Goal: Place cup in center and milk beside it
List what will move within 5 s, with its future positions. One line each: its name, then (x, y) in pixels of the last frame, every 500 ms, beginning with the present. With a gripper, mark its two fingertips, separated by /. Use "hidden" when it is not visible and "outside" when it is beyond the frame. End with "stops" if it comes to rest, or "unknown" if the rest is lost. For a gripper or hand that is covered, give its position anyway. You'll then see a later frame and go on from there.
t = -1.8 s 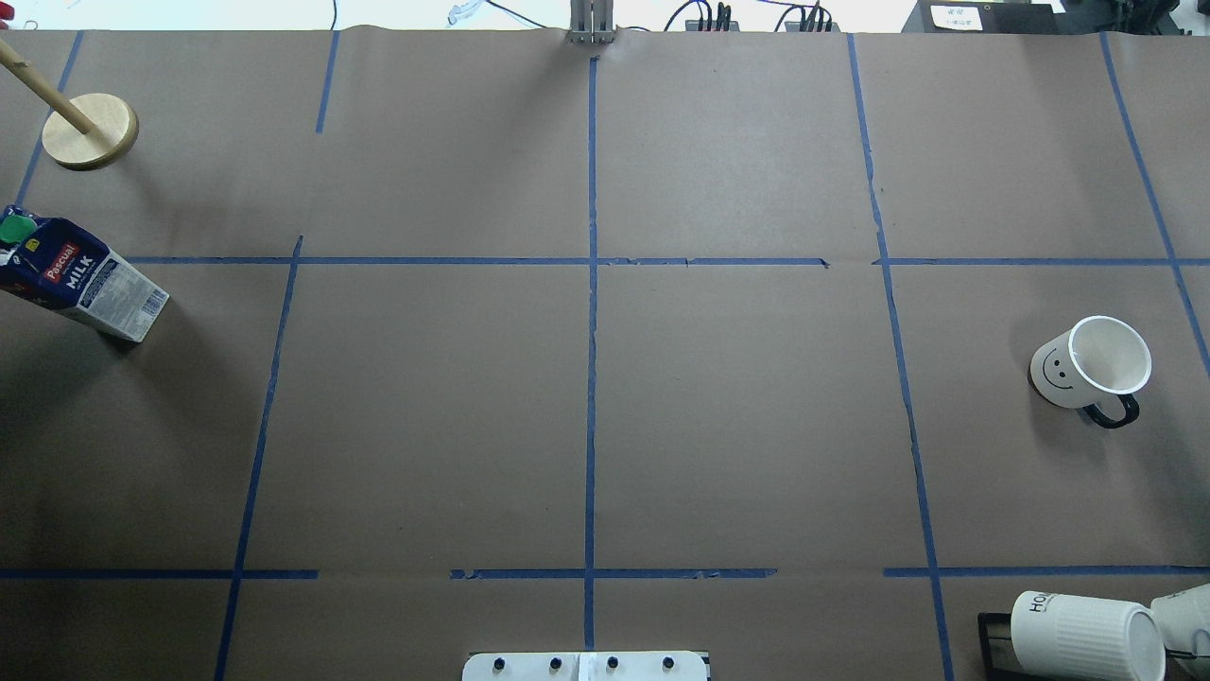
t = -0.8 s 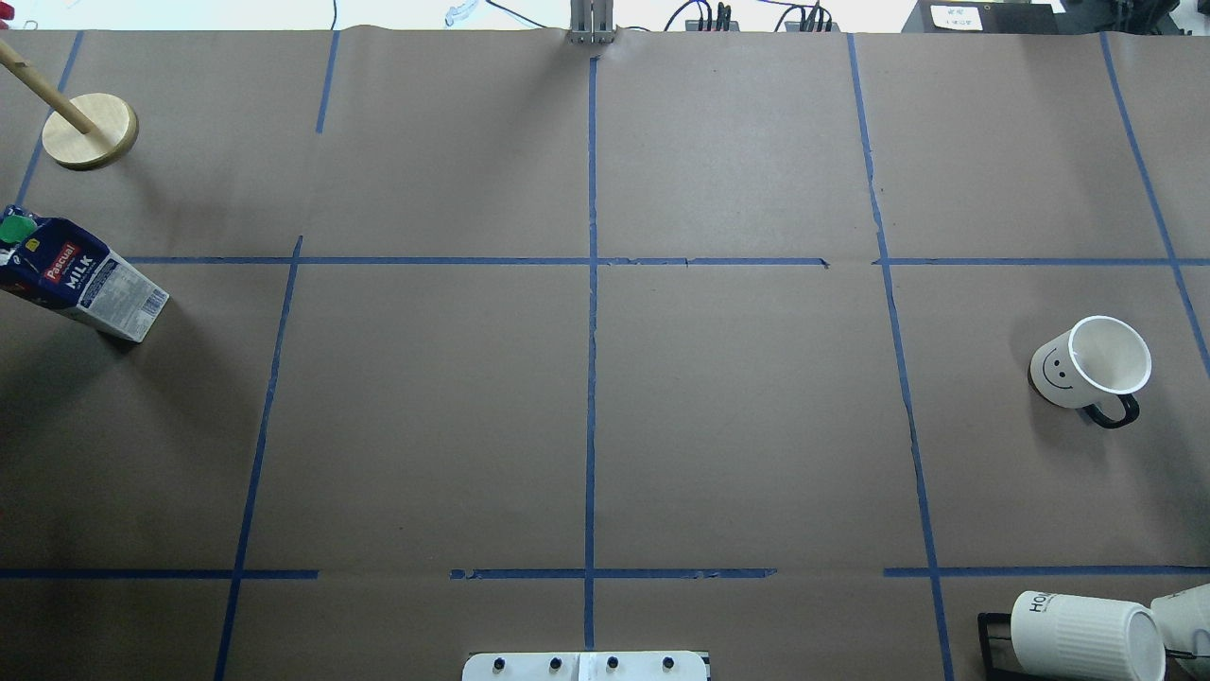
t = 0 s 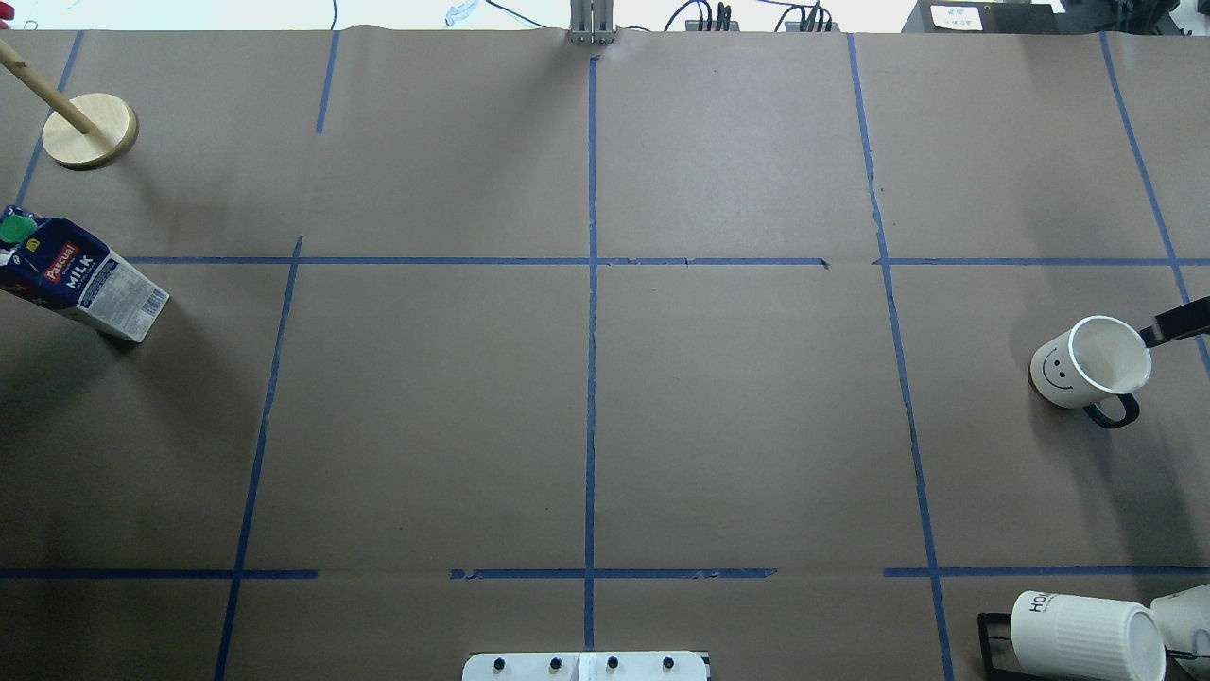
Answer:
white mug with black handle: (1091, 367) (1091, 367) (1033, 352) (830, 334) (642, 309) (618, 301) stops
blue and white milk carton: (78, 276) (78, 276) (78, 276) (78, 276) (78, 276) (78, 276) (78, 276) (78, 276) (78, 276) (78, 276) (110, 245)
robot's left gripper: outside outside outside outside outside outside outside outside outside/(50, 252) (16, 253)/(79, 271) (60, 241)/(89, 248)
robot's right gripper: (1151, 337)/outside (1101, 363)/(1160, 356) (1083, 349)/(1091, 348) (856, 326)/(861, 326) (672, 310)/(677, 311) (650, 306)/(655, 307) (643, 268)/(697, 284) (784, 242)/(853, 260) (809, 249)/(877, 264) stops

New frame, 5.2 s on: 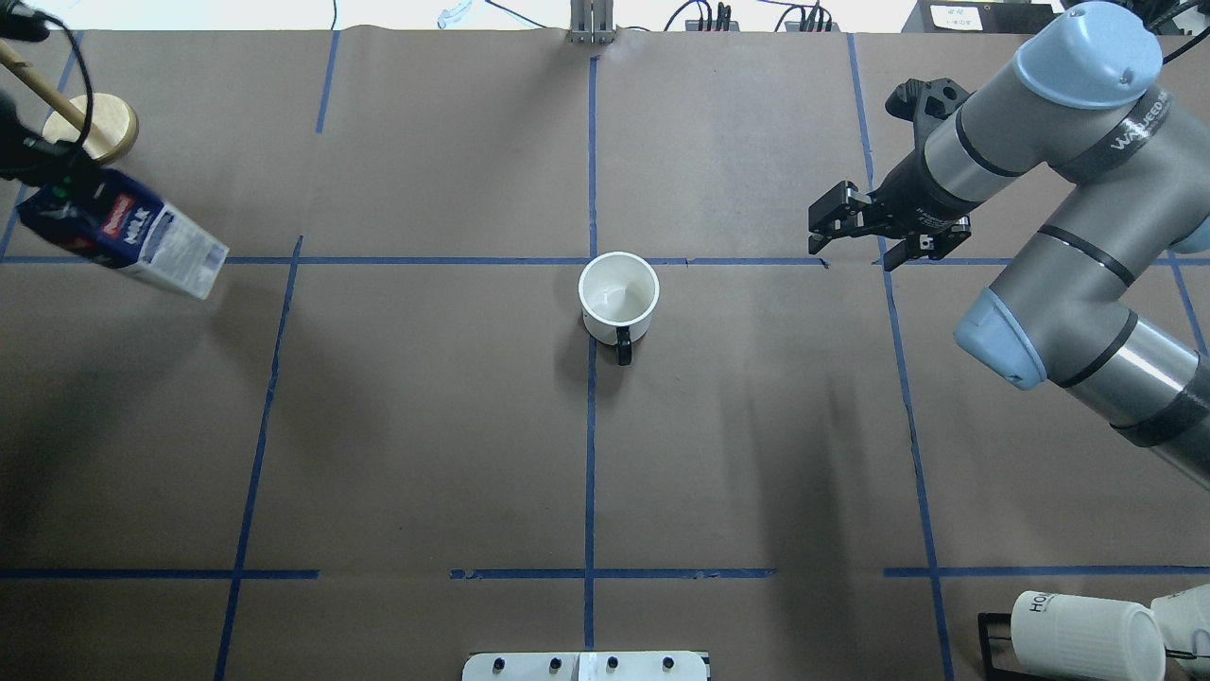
blue and white milk carton: (125, 231) (395, 280) (531, 302) (533, 296) (535, 291) (538, 287) stops
robot's left gripper: (94, 214)/(124, 219) (362, 257)/(396, 255) (504, 280)/(538, 274) (508, 273)/(542, 267) (496, 259)/(566, 248) (414, 247)/(496, 234) (192, 234)/(271, 242) outside outside outside outside
robot's right gripper: (813, 249)/(881, 264) (863, 242)/(931, 258) (895, 246)/(964, 260) (898, 246)/(966, 260) (899, 244)/(968, 259) (966, 226)/(1037, 237) (1142, 207)/outside outside outside outside outside

